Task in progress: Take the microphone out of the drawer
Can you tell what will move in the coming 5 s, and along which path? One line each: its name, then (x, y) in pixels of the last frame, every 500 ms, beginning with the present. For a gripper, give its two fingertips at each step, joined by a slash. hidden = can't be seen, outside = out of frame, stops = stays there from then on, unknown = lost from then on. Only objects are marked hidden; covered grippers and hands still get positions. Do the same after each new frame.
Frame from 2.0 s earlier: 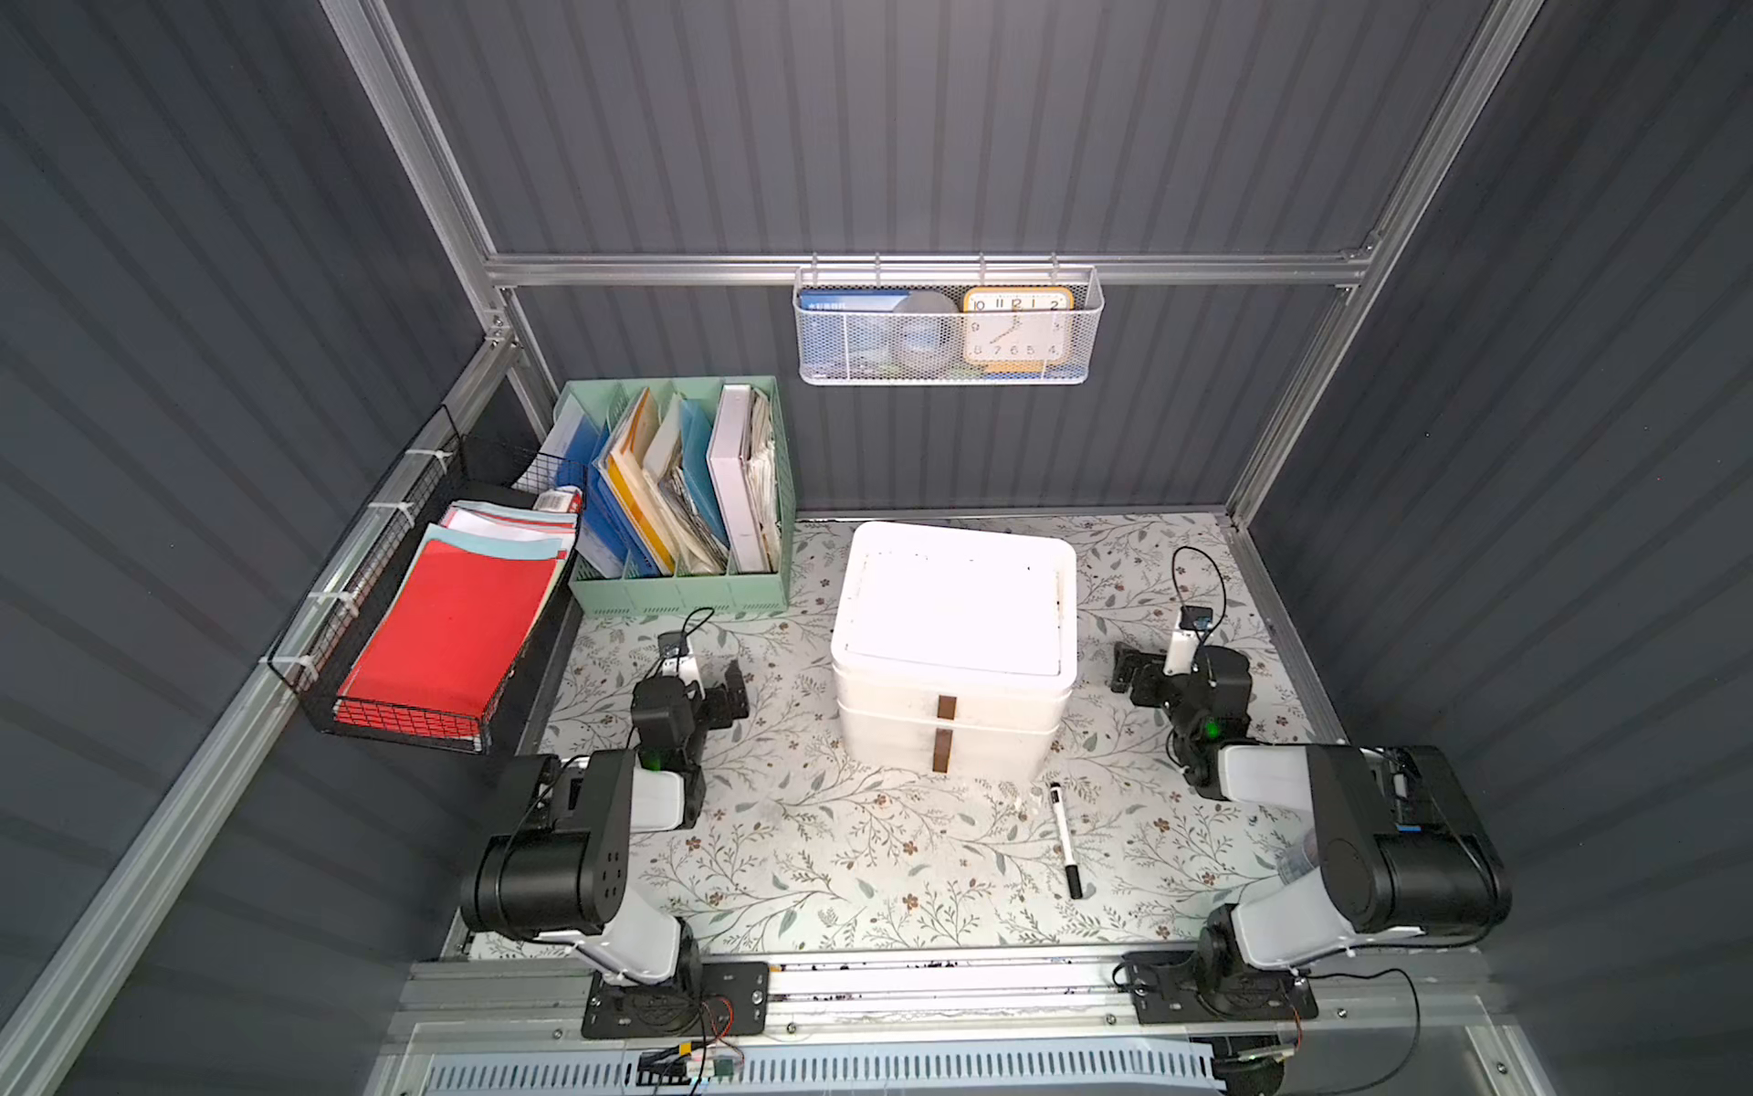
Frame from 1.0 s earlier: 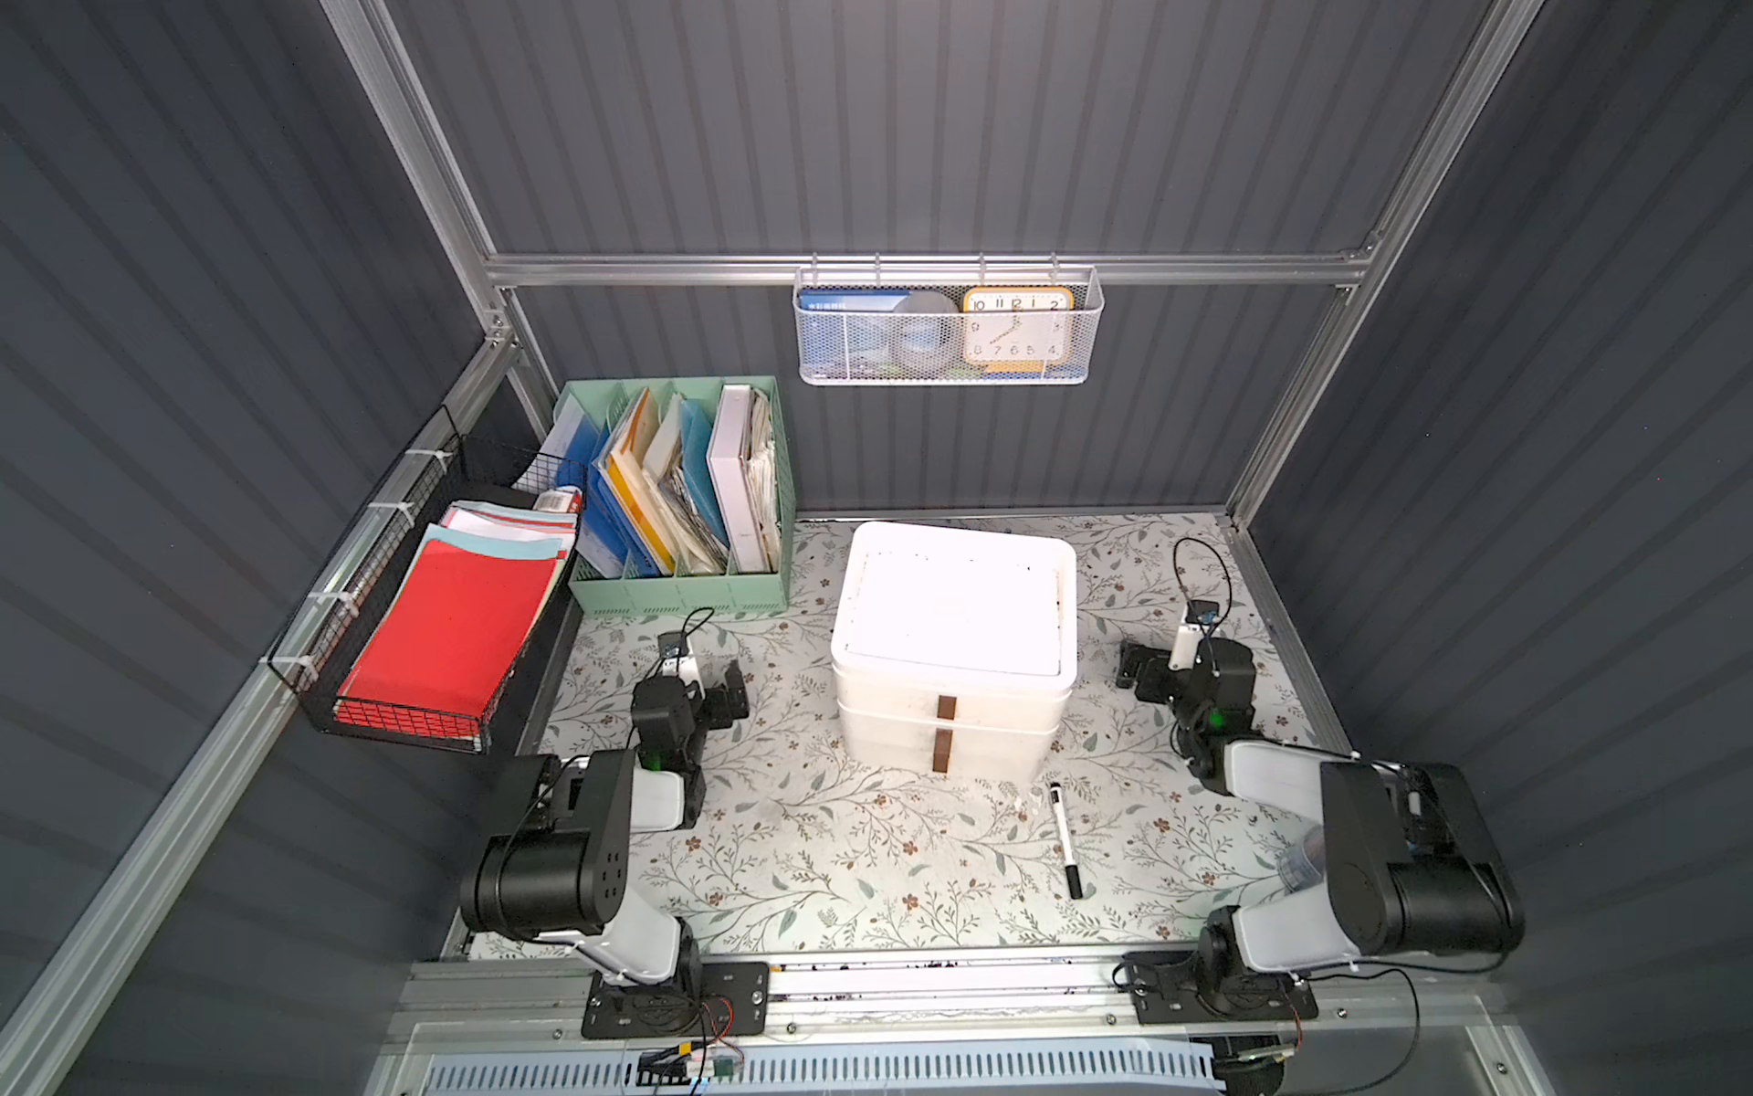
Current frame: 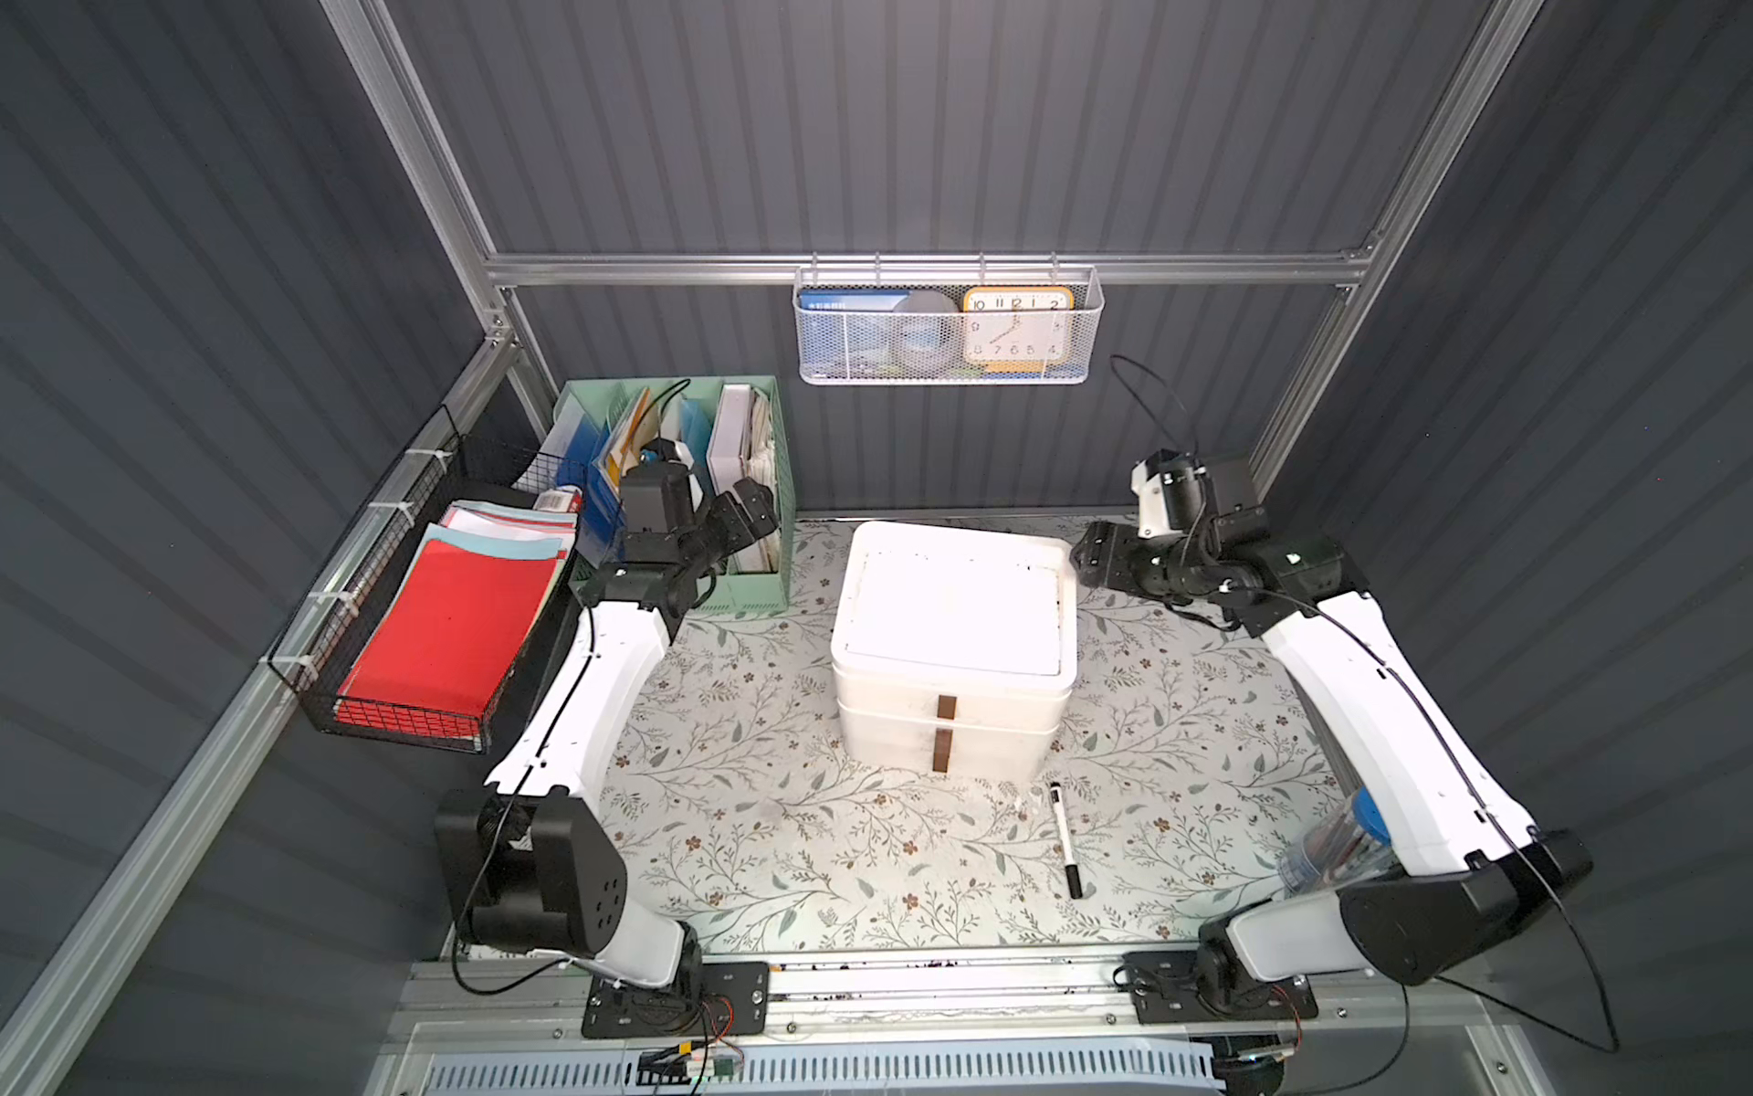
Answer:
white drawer cabinet: (953, 649) (954, 648) (953, 644) (907, 649) (893, 644) (893, 644) (891, 622) (872, 619) stops
white drawer with brown tab: (953, 636) (954, 634) (953, 631) (912, 638) (898, 633) (898, 633) (898, 603) (880, 597) stops
white drawer with brown tab: (950, 671) (951, 670) (950, 666) (909, 674) (898, 669) (898, 669) (898, 640) (880, 635) stops
left gripper: (762, 485)/(775, 526) (775, 455)/(785, 495) (783, 450)/(791, 488) (814, 458)/(816, 493) (849, 501)/(855, 540) (852, 534)/(852, 573) (843, 530)/(839, 575) (831, 529)/(823, 577) stops
right gripper: (1082, 532)/(1074, 573) (1049, 562)/(1045, 609) (1037, 550)/(1037, 595) (975, 532)/(983, 567) (967, 493)/(975, 534) (1041, 529)/(1044, 570) (1041, 568)/(1059, 602) (1015, 586)/(1035, 619) (978, 597)/(993, 625) (957, 597)/(965, 620) (953, 593)/(958, 611)

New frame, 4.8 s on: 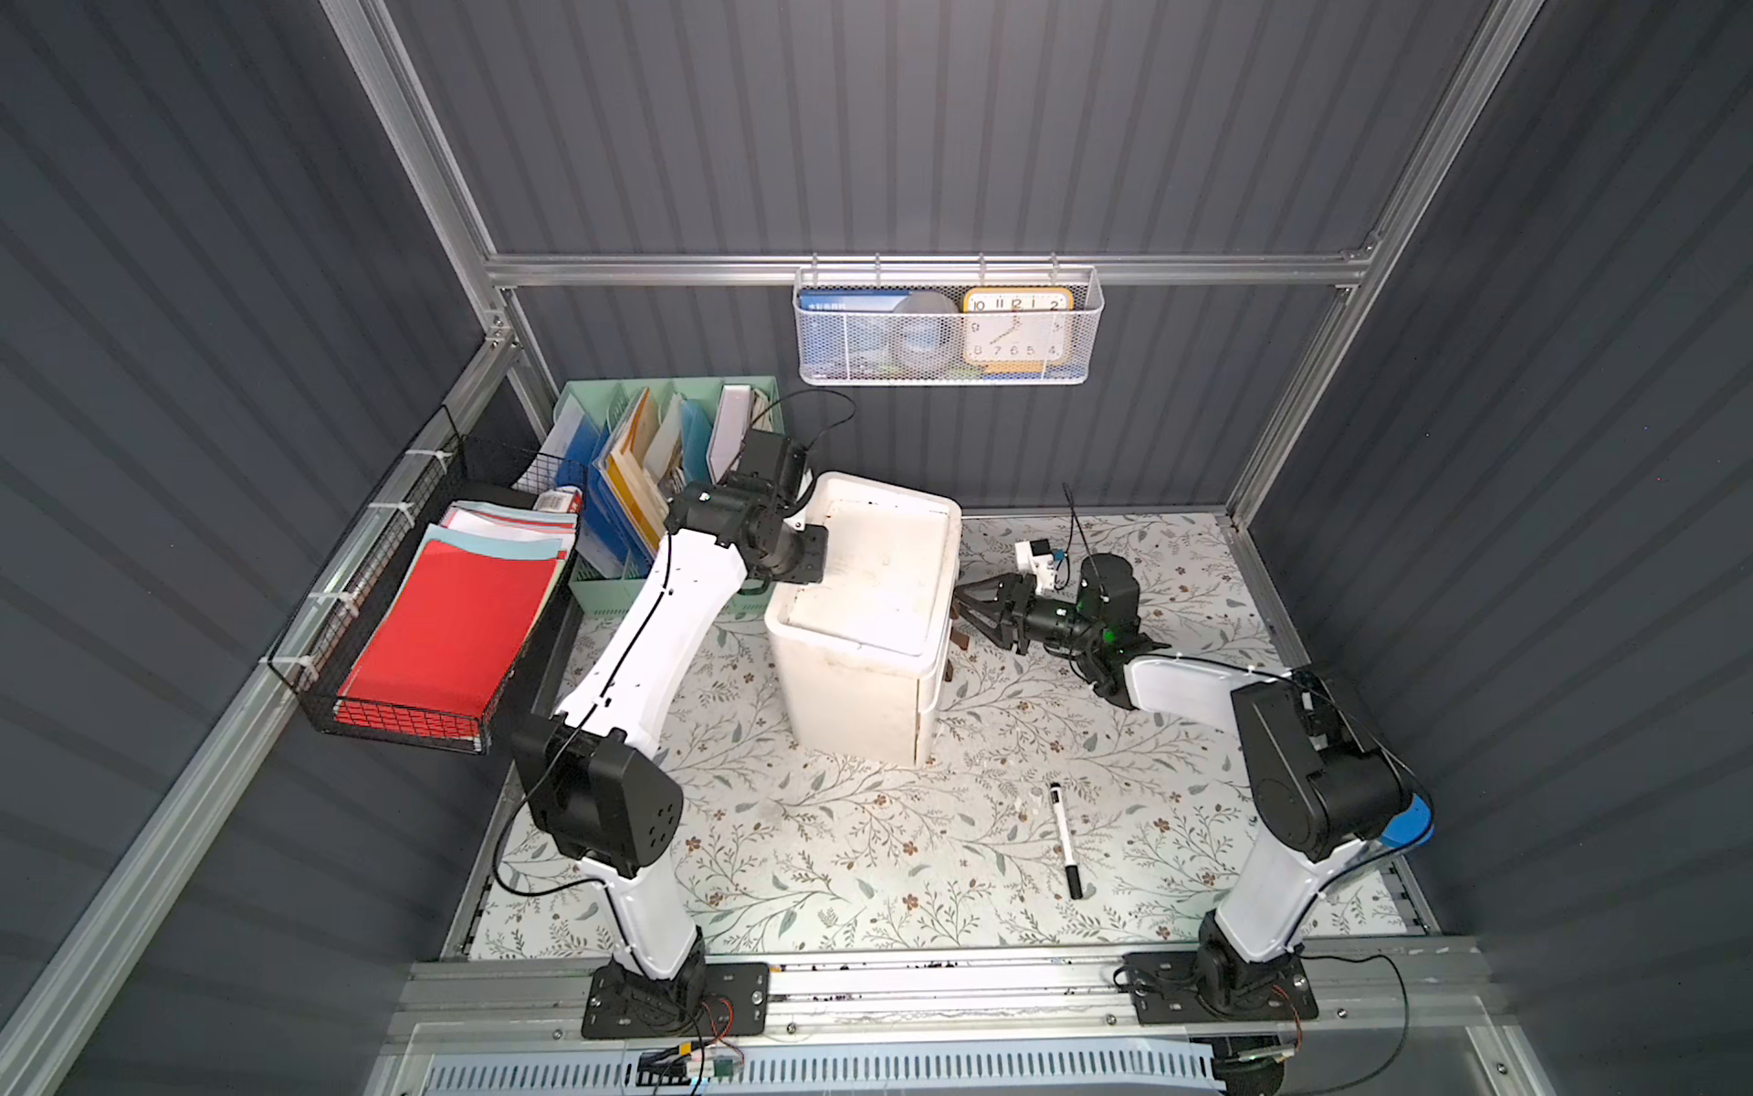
white drawer with brown tab: (874, 597) (874, 594) (877, 592) (930, 594) (972, 597) (989, 600) stops
right gripper: (953, 592)/(959, 611) (953, 596)/(957, 610) (956, 600)/(959, 608) (1002, 598)/(1005, 608) (1042, 601)/(1045, 612) (1060, 603)/(1065, 621) (1032, 569)/(1043, 590) (1002, 549)/(1011, 575) (978, 559)/(981, 594) (968, 570)/(979, 608) (964, 573)/(978, 611)

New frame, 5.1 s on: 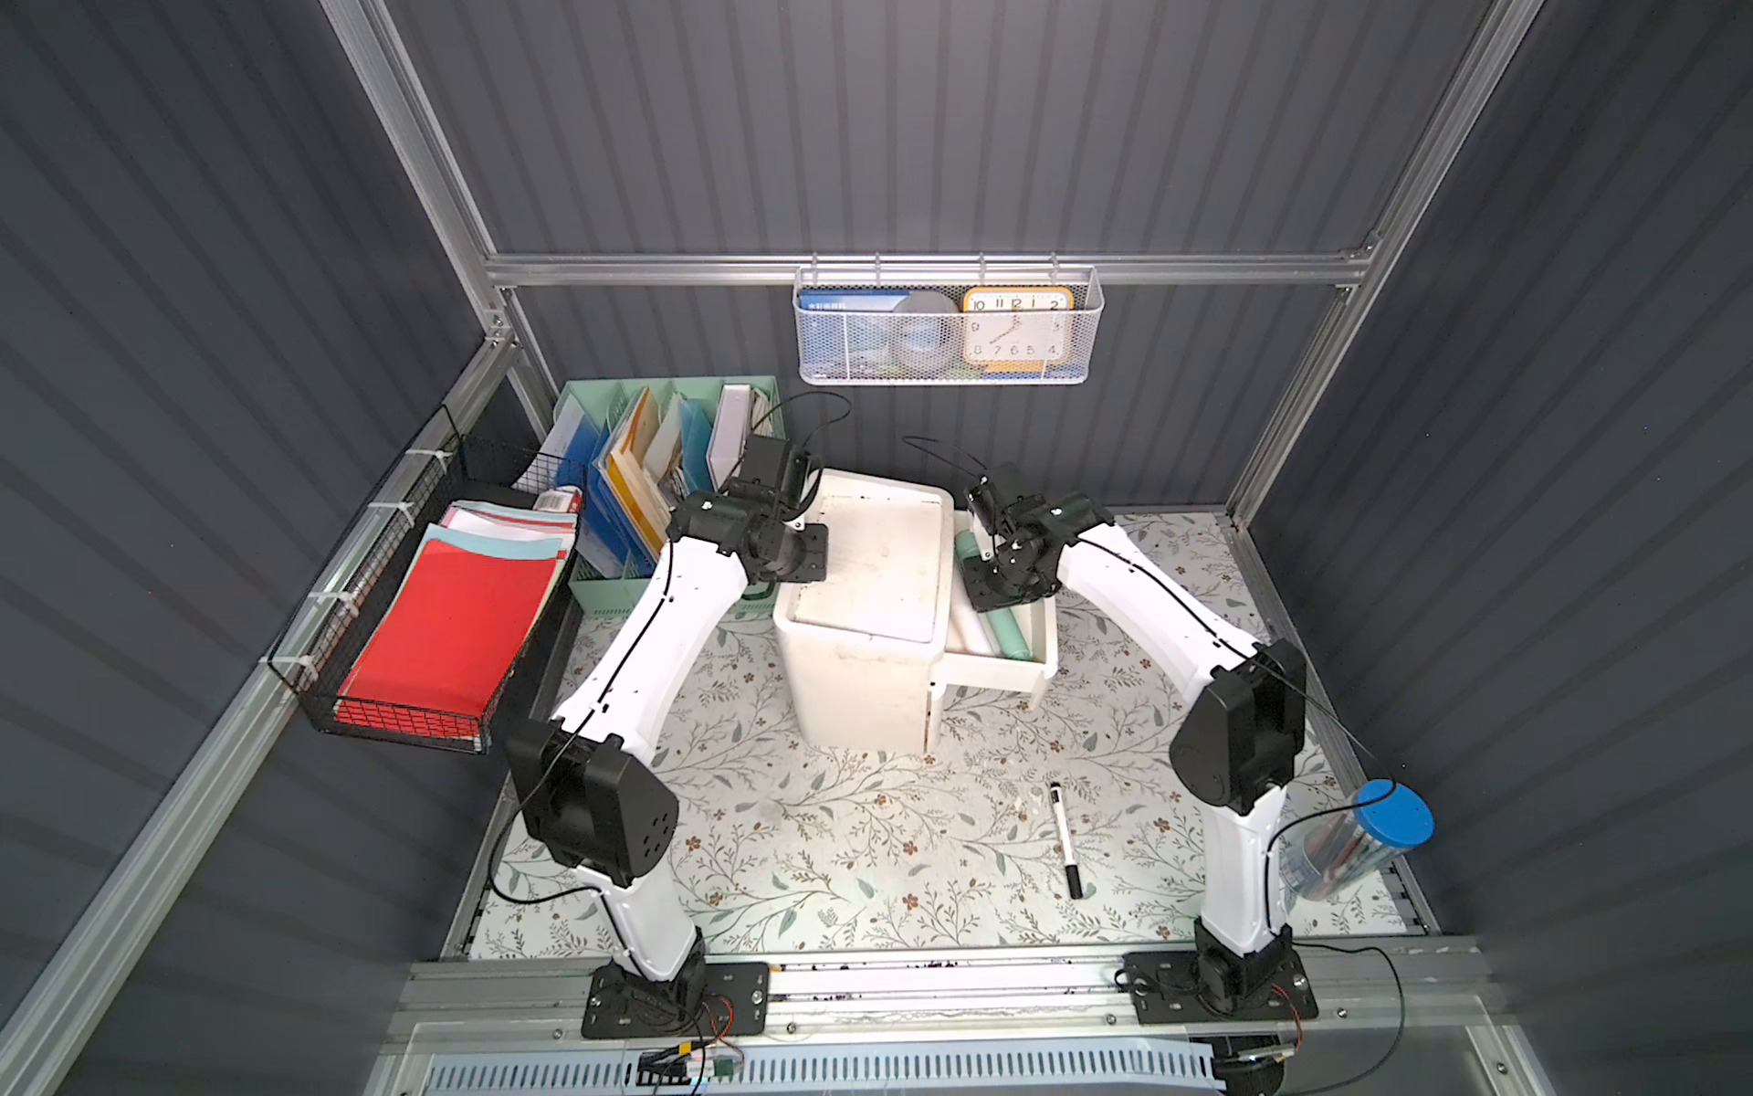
mint green microphone: (991, 592) (997, 586) (1020, 550) (1100, 554) (1131, 627) (1105, 667) (1087, 683) stops
right gripper: (964, 573)/(978, 611) (970, 562)/(981, 603) (997, 527)/(1003, 569) (1080, 530)/(1081, 566) (1117, 591)/(1112, 626) (1094, 617)/(1089, 655) (1078, 631)/(1073, 669) (1072, 631)/(1065, 671) (1084, 594)/(1072, 628) (1070, 548)/(1077, 578) (1010, 560)/(1029, 589)

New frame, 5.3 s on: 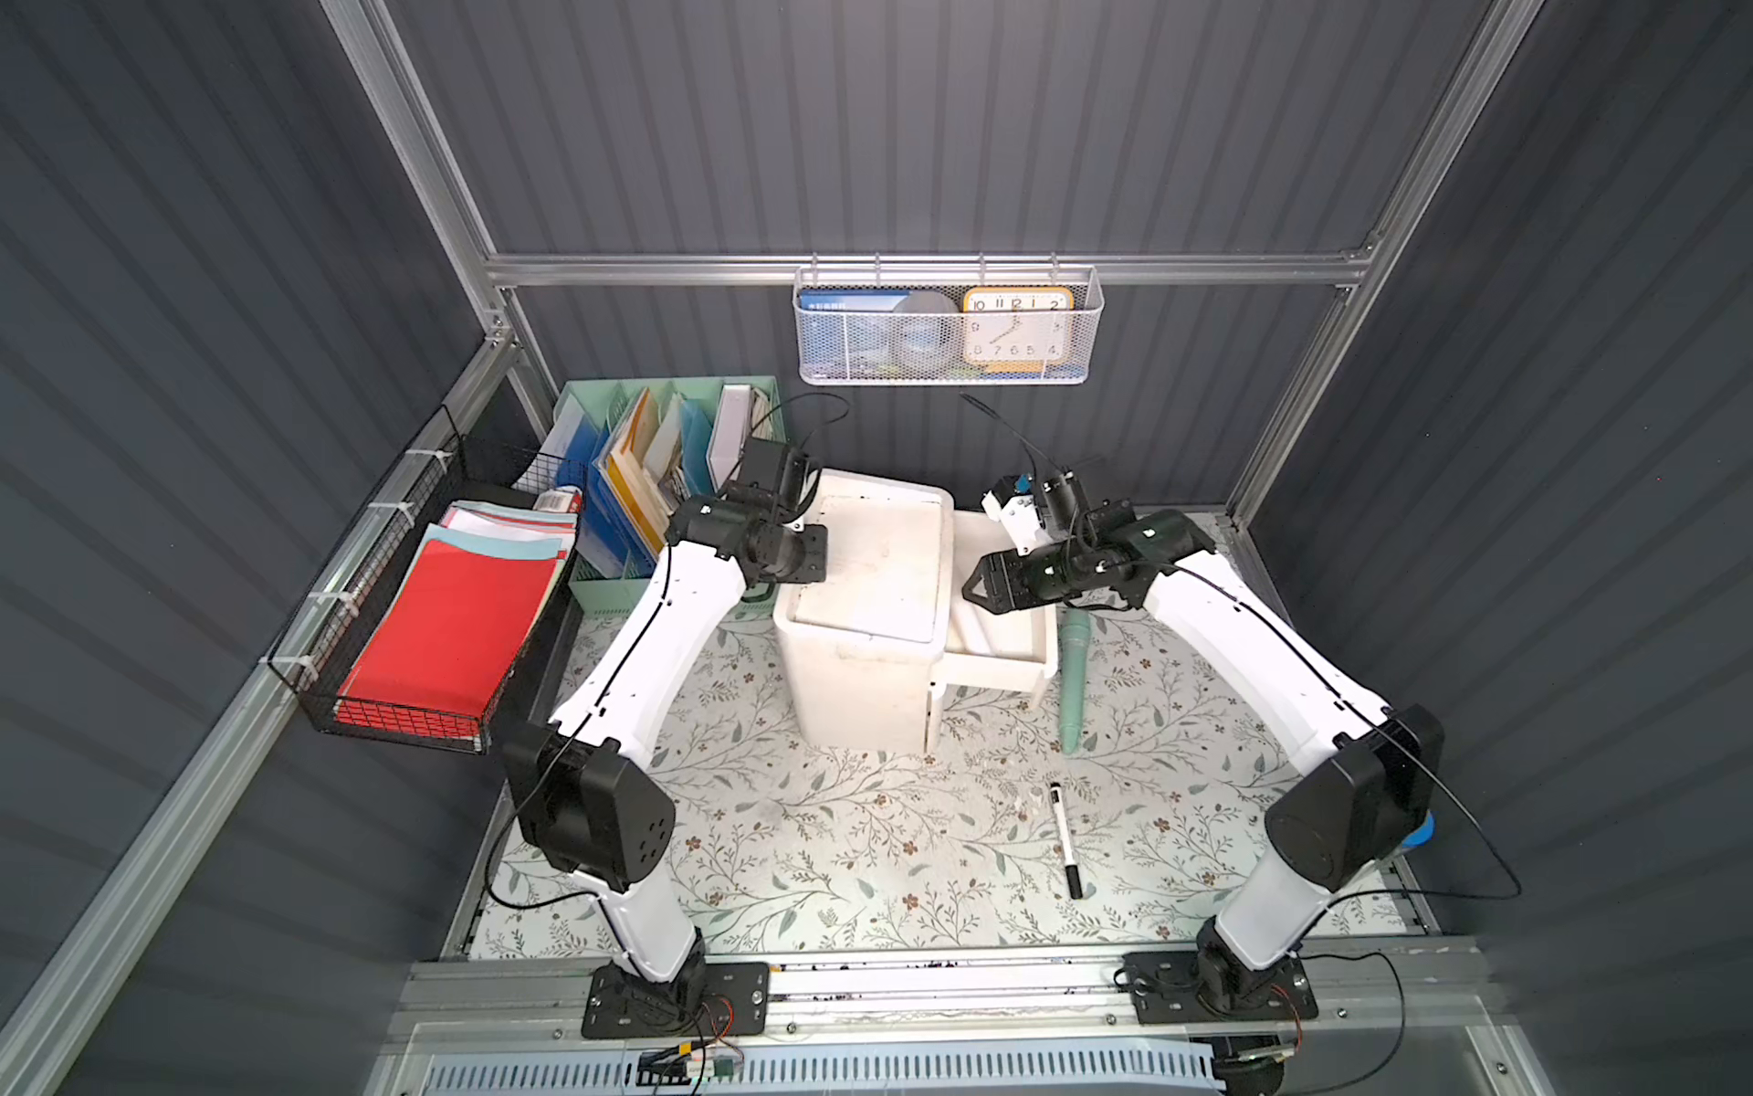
white microphone: (967, 603) (967, 603) (967, 603) (972, 599) (982, 592) (1002, 560) (1064, 541) (1130, 570) (1127, 641) (1114, 672) (1108, 683)
right gripper: (964, 584)/(986, 611) (953, 599)/(976, 628) (953, 608)/(972, 641) (960, 600)/(971, 637) (968, 592)/(975, 632) (990, 568)/(994, 609) (1051, 552)/(1050, 592) (1115, 570)/(1108, 609) (1115, 620)/(1107, 658) (1104, 643)/(1098, 681) (1098, 654)/(1092, 693)

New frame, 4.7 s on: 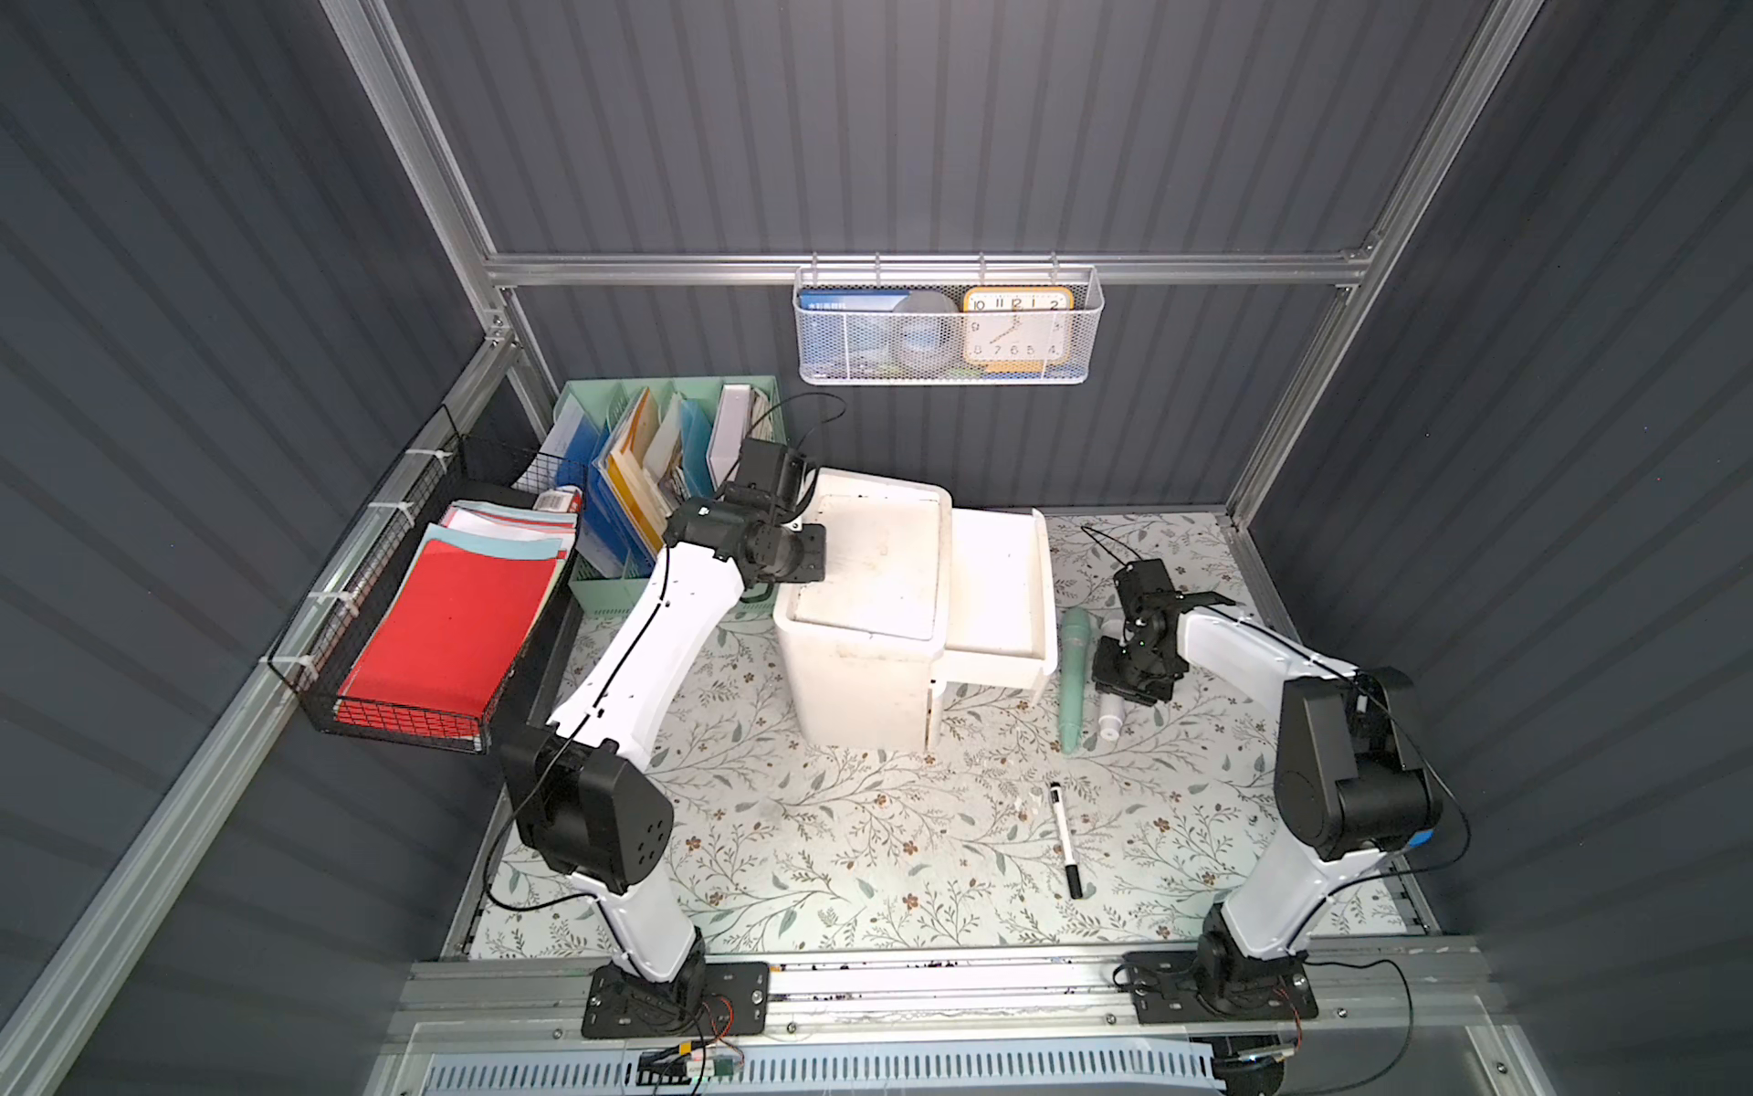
white drawer with brown tab: (989, 600) (989, 600) (989, 600) (989, 600) (989, 600) (989, 600) (980, 597) (968, 594) (958, 591) (954, 587) (935, 584)
right gripper: (1101, 649)/(1096, 688) (1096, 658)/(1090, 696) (1106, 637)/(1099, 675) (1126, 602)/(1113, 637) (1080, 596)/(1093, 617) (1058, 590)/(1070, 605) (1046, 586)/(1055, 599) (1036, 583)/(1043, 595) (1027, 579)/(1032, 590) (1025, 573)/(1030, 584) (1007, 564)/(1012, 575)

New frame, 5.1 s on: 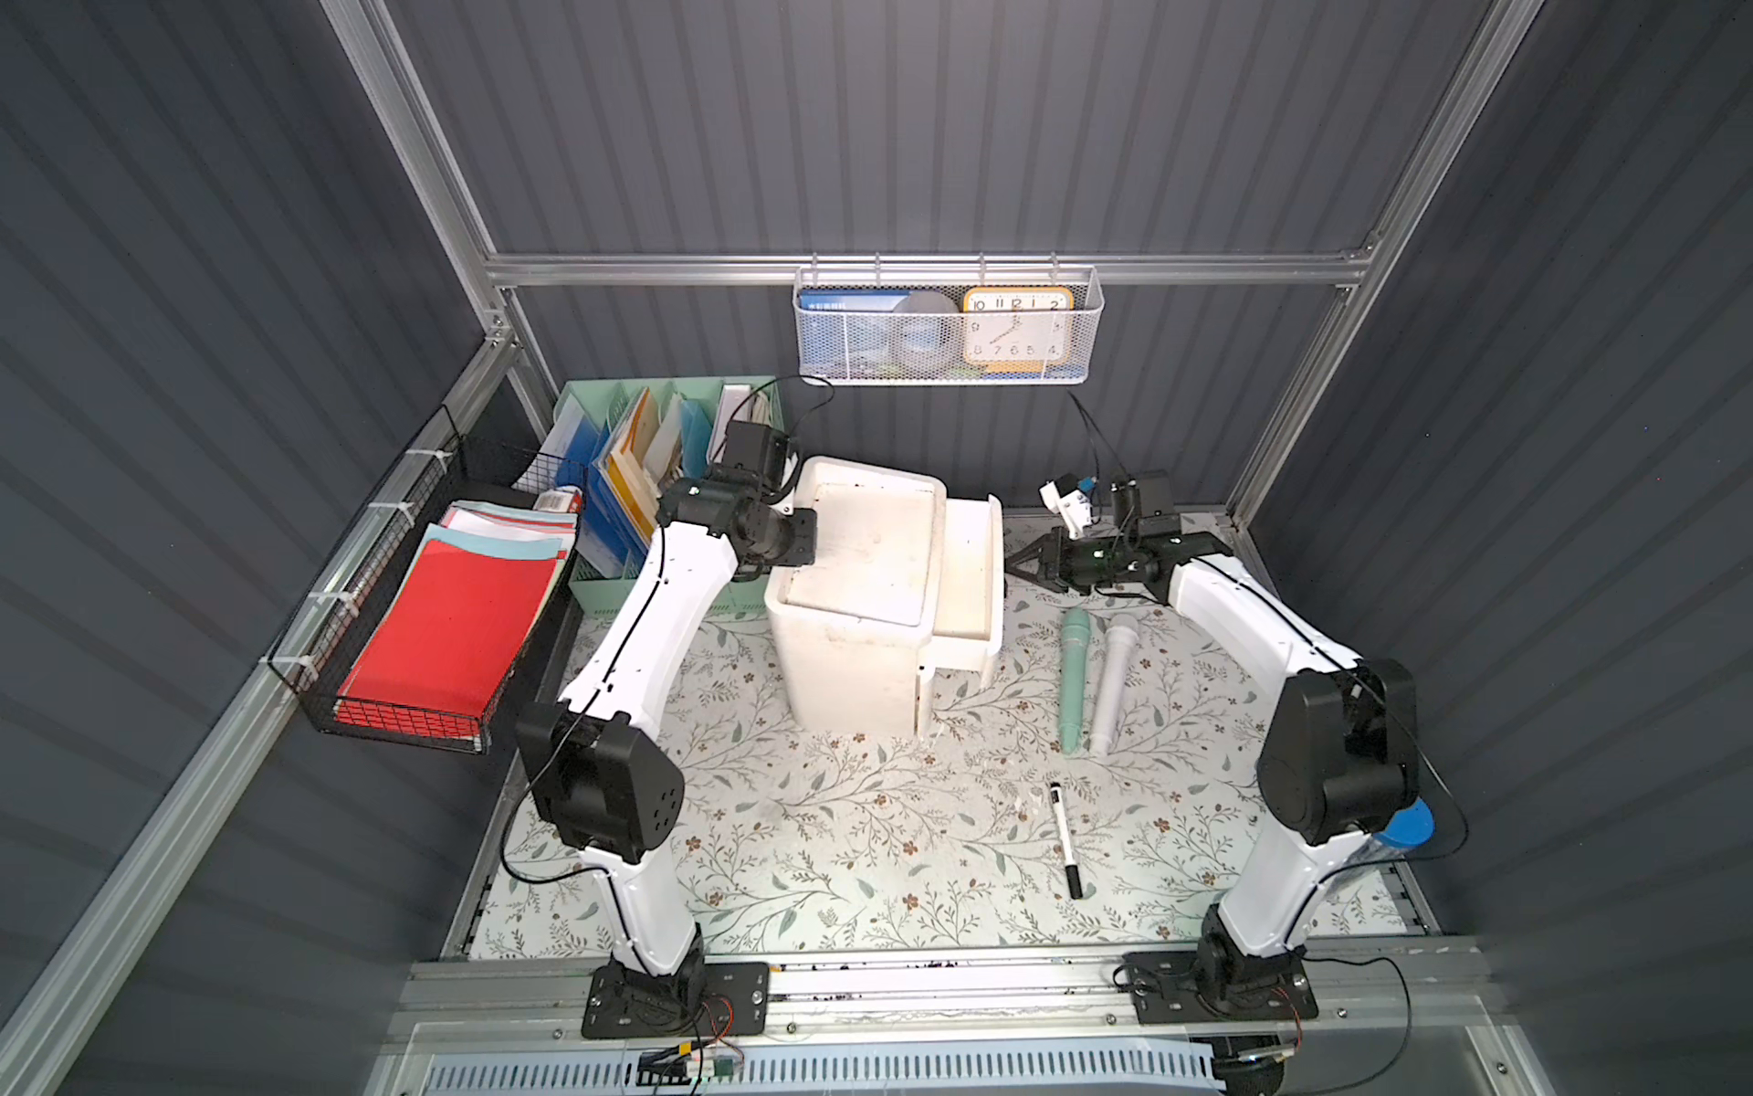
white drawer with brown tab: (931, 584) (890, 579) (879, 578) stops
white drawer with brown tab: (866, 616) (875, 616) (876, 616) (875, 616) (874, 616) (874, 616) (874, 616) (887, 617) (929, 621) (961, 626) (969, 629)
right gripper: (1003, 562)/(1008, 573) (968, 562)/(974, 573) (966, 574)/(973, 589) (971, 588)/(980, 609) (972, 598)/(983, 623) (952, 600)/(962, 623) (949, 601)/(954, 613) (965, 604)/(967, 613) (1008, 610)/(1010, 618) (1035, 614)/(1038, 623) (1045, 616)/(1050, 628)

